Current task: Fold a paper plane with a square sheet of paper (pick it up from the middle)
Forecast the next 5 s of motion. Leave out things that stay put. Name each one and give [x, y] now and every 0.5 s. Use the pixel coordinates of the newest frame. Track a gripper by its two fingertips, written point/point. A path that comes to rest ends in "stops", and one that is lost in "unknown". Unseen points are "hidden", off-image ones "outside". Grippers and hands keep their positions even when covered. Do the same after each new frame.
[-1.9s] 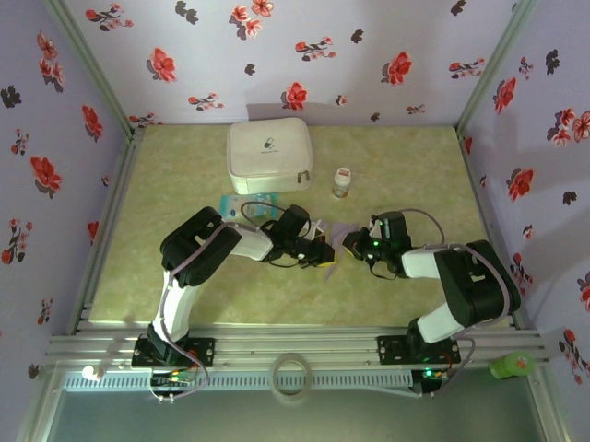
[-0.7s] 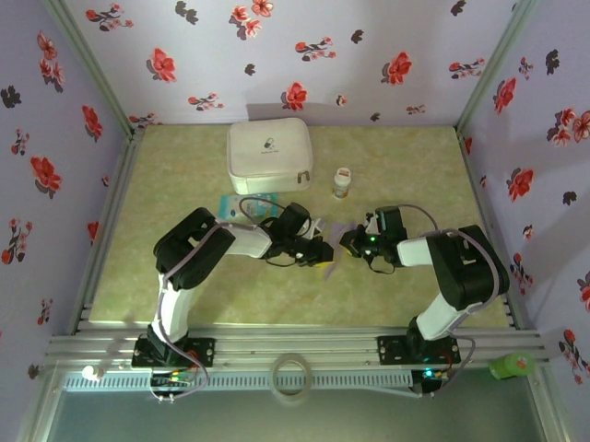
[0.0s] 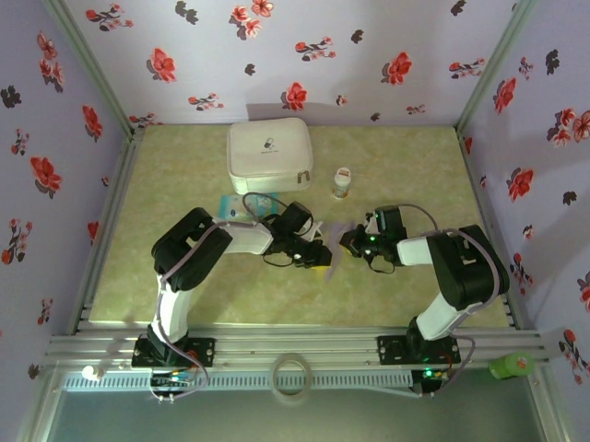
robot's left gripper: [329, 266]/[332, 265] [328, 269]/[332, 268] [328, 271]/[332, 271] [327, 273]/[330, 273] [327, 275]/[329, 274] [326, 276]/[327, 276] [320, 275]/[324, 276] [341, 256]/[342, 256] [338, 267]/[339, 267] [333, 274]/[334, 274] [328, 279]/[330, 279]

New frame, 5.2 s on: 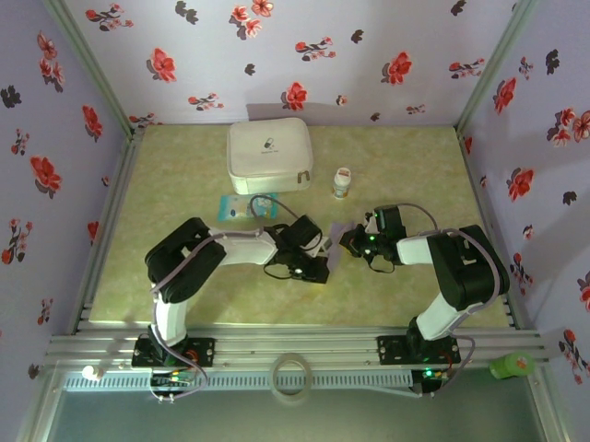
robot's left gripper: [326, 281]/[327, 282] [324, 281]/[324, 281] [340, 256]/[341, 256] [336, 260]/[337, 260] stops
robot's right gripper: [340, 243]/[341, 244] [340, 243]/[341, 244] [340, 243]/[341, 244] [340, 242]/[342, 244] [344, 242]/[348, 246] [347, 238]/[348, 239] [343, 248]/[343, 248] [352, 242]/[352, 243] [356, 237]/[357, 239] [357, 237]/[359, 240] [347, 232]/[348, 233]

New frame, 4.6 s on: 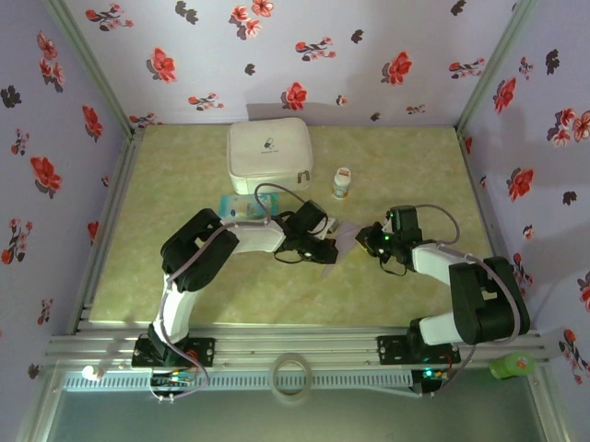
robot's left gripper: [335, 261]/[335, 261] [335, 261]/[335, 261] [335, 261]/[335, 261] [336, 261]/[336, 261] [336, 261]/[336, 261] [335, 261]/[336, 261] [330, 261]/[333, 261] [342, 257]/[346, 257] [333, 264]/[337, 265] [318, 277]/[321, 277] [330, 260]/[333, 260]
robot's right gripper: [357, 238]/[359, 240] [344, 232]/[345, 233] [347, 233]/[348, 234] [363, 226]/[364, 228] [368, 211]/[370, 214] [348, 239]/[348, 240] stops

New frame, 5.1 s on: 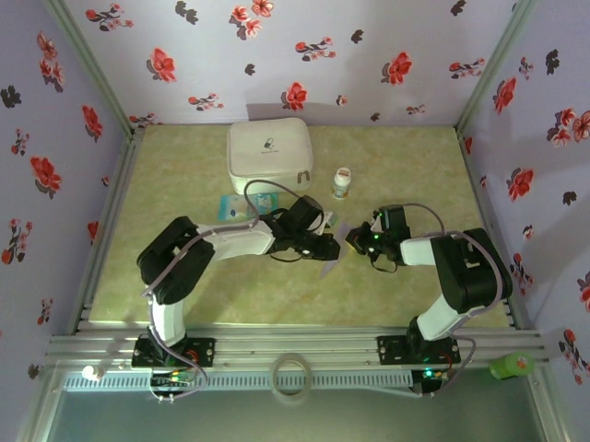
purple paper plane: [339, 244] [339, 244] [339, 244] [338, 246] [326, 255] [318, 262] [318, 262] [317, 262] [316, 260] [313, 259] [309, 258]
robot's left gripper: [336, 256]/[339, 256] [327, 272]/[330, 272] [312, 281]/[314, 281] [306, 265]/[308, 266] [293, 259]/[296, 259] [298, 263]/[303, 262] [305, 273]/[310, 271] [309, 273]/[314, 271] [314, 270]/[316, 270] [307, 254]/[308, 254] [300, 259]/[300, 259]
robot's right gripper: [347, 240]/[347, 240] [347, 240]/[347, 240] [347, 240]/[347, 240] [345, 240]/[345, 240] [319, 253]/[320, 253] [328, 236]/[331, 237] [341, 252]/[345, 254] [342, 254]/[345, 256] [341, 254]/[345, 257] [331, 246]/[339, 252] [313, 248]/[321, 254]

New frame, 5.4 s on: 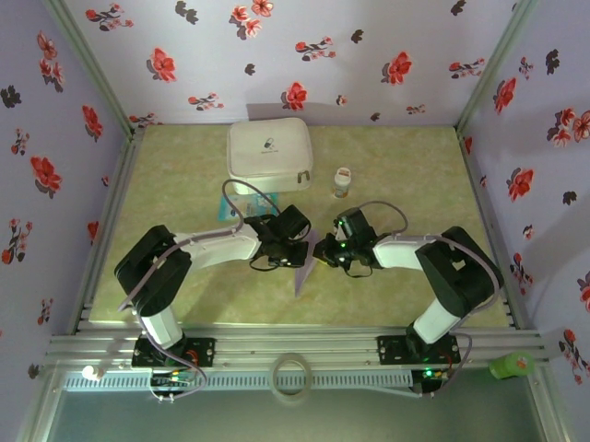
robot's right gripper: [314, 255]/[316, 256] [313, 253]/[314, 254] [314, 255]/[315, 256] [313, 255]/[315, 256] [313, 255]/[315, 256] [313, 255]/[315, 256] [314, 255]/[316, 257] [314, 254]/[317, 256] [328, 244]/[335, 249] [340, 249]/[347, 255] [340, 249]/[347, 255]

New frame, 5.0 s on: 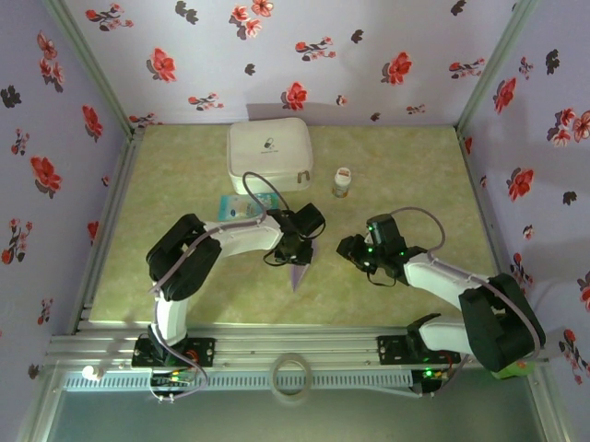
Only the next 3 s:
robot's left gripper: [297, 259]/[301, 260] [298, 259]/[305, 260] [295, 258]/[303, 257] [292, 255]/[302, 254] [283, 233]/[295, 233] [203, 222]/[229, 216] [152, 230]/[184, 223]
robot's right gripper: [340, 249]/[347, 255] [340, 250]/[348, 256] [346, 249]/[354, 255] [349, 249]/[357, 255] [370, 223]/[387, 231] [403, 210]/[431, 215] [406, 210]/[432, 216]

